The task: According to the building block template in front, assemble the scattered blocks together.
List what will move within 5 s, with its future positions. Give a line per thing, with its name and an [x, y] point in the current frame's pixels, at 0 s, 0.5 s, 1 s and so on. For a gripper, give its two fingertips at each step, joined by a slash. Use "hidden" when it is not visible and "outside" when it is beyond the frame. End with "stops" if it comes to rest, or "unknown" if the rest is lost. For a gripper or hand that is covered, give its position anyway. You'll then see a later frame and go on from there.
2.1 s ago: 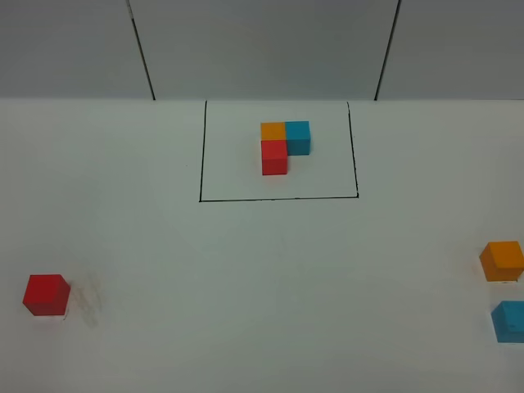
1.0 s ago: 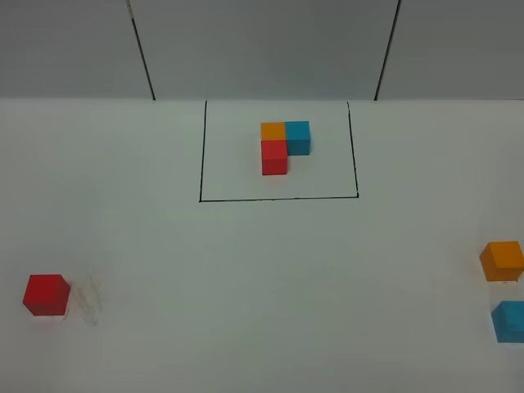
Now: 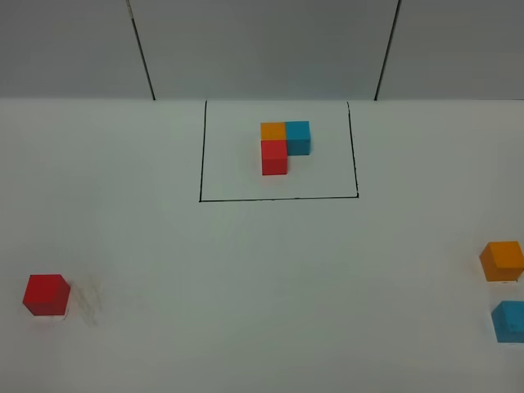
black robot gripper: outside outside outside outside outside outside outside [9, 286]/[14, 264] [30, 297]/[40, 265] [41, 299]/[49, 268] [50, 296]/[57, 266]

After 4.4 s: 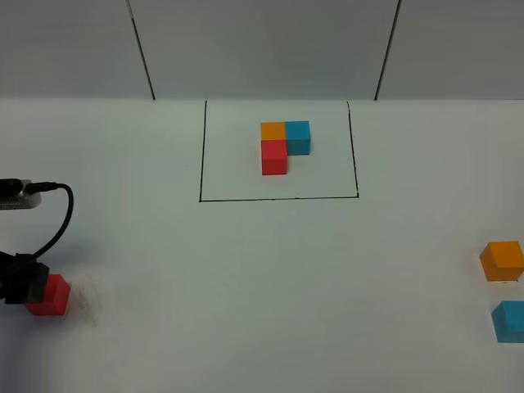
red cube: [47, 295] [47, 295] [47, 295] [45, 294] [42, 293] [37, 283] [20, 240] [35, 241] [86, 233] [137, 225] [168, 228]
black robot gripper: [38, 300]/[47, 269] [47, 297]/[55, 266] [56, 293]/[63, 264] [62, 294]/[69, 266] [58, 294]/[65, 269] [53, 284]/[59, 262] [38, 242]/[43, 219] [52, 242]/[55, 218] [102, 235]/[105, 212] [152, 227]/[154, 207] [183, 230]/[185, 211]

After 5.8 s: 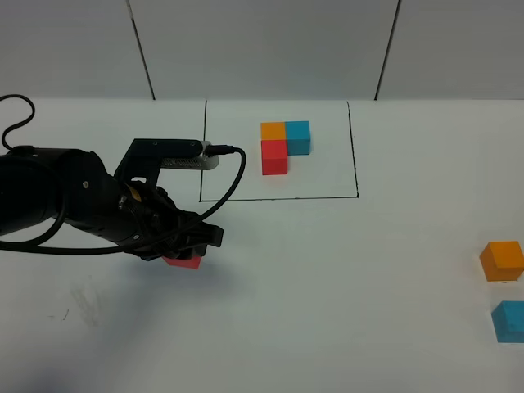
red cube: [183, 249] [178, 250] [177, 249] [179, 248] [189, 244] [203, 248] [214, 241] [216, 242] [212, 247] [202, 255] [192, 260]
black robot gripper: [198, 252]/[202, 232] [193, 254]/[198, 233] [193, 253]/[198, 233] [194, 252]/[199, 232] [204, 250]/[208, 229] [217, 252]/[220, 232] [228, 244]/[227, 224] [230, 245]/[229, 224] [227, 250]/[226, 230] [216, 260]/[218, 238] [207, 265]/[211, 244]

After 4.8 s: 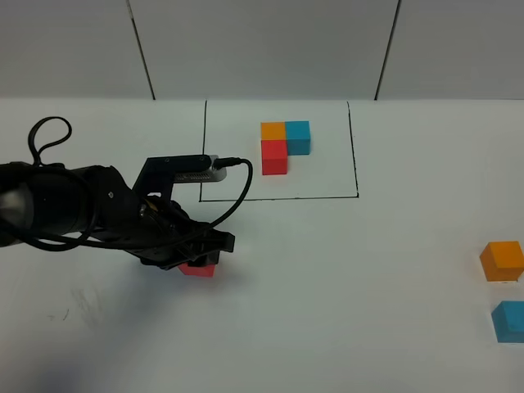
red cube: [197, 257] [186, 264] [170, 264] [188, 266] [209, 259] [212, 276] [216, 293] [226, 303] [218, 307] stops
black robot gripper: [212, 261]/[215, 240] [201, 270]/[207, 248] [177, 275]/[190, 256] [194, 284]/[188, 254] [213, 278]/[212, 245] [212, 296]/[216, 262] [213, 314]/[220, 278] [225, 324]/[228, 288] [218, 327]/[221, 291] stops

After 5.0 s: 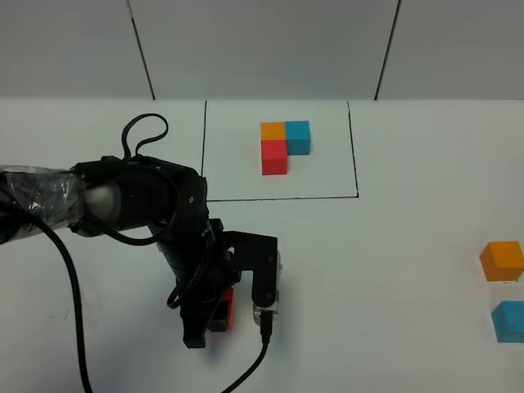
black robot gripper: [217, 327]/[219, 292] [219, 325]/[220, 291] [219, 327]/[219, 292] [218, 328]/[219, 294] [220, 328]/[220, 293] [222, 328]/[221, 293] [224, 328]/[222, 292] [227, 326]/[223, 291] [226, 324]/[224, 290] [225, 325]/[223, 290] [227, 328]/[224, 287]

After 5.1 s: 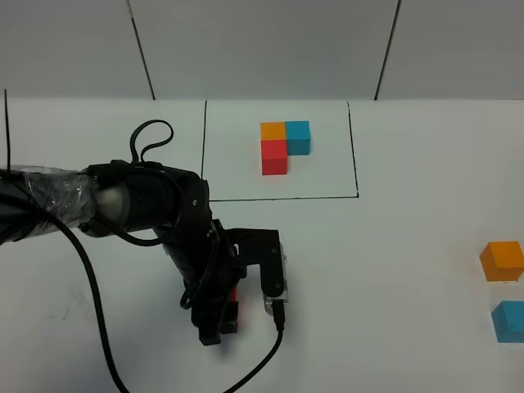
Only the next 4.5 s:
black robot gripper: [228, 329]/[224, 286] [234, 338]/[225, 274] [232, 328]/[224, 263] [228, 314]/[221, 248] [222, 294]/[217, 260] [222, 272]/[219, 256] [226, 249]/[228, 238] [229, 227]/[233, 219] [229, 218]/[232, 209] [229, 218]/[232, 209]

